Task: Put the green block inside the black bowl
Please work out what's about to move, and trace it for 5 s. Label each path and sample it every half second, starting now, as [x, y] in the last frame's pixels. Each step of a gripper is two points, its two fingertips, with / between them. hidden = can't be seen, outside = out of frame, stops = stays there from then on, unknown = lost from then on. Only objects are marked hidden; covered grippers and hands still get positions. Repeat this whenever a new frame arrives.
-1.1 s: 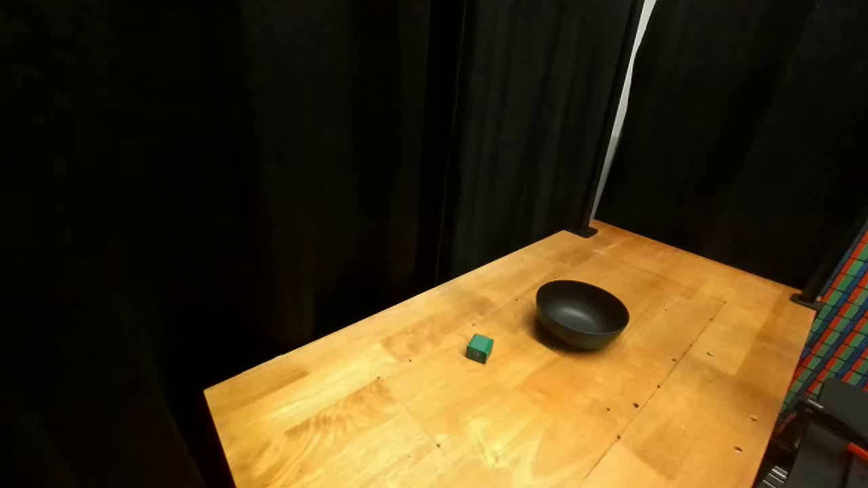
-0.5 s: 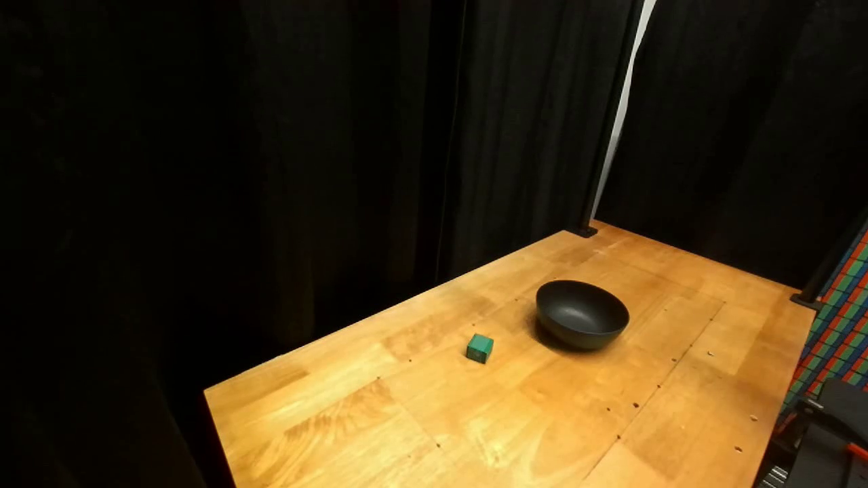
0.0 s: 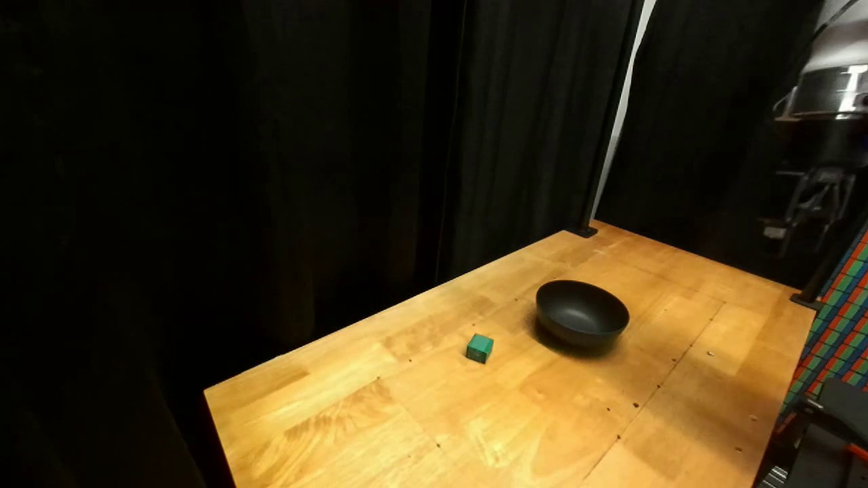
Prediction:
green block: [480, 348] [480, 348] [480, 348] [480, 348] [480, 348] [480, 348] [480, 349] [482, 349] [516, 319] [534, 299] [532, 291]
robot gripper: [773, 259]/[811, 252] [644, 333]/[683, 314] [563, 366]/[605, 348] [527, 365]/[570, 348] [492, 364]/[534, 347] [463, 362]/[504, 345] [460, 356]/[496, 339] [470, 360]/[497, 346] [505, 327]/[528, 315] [522, 305]/[545, 294] [520, 297]/[544, 286]

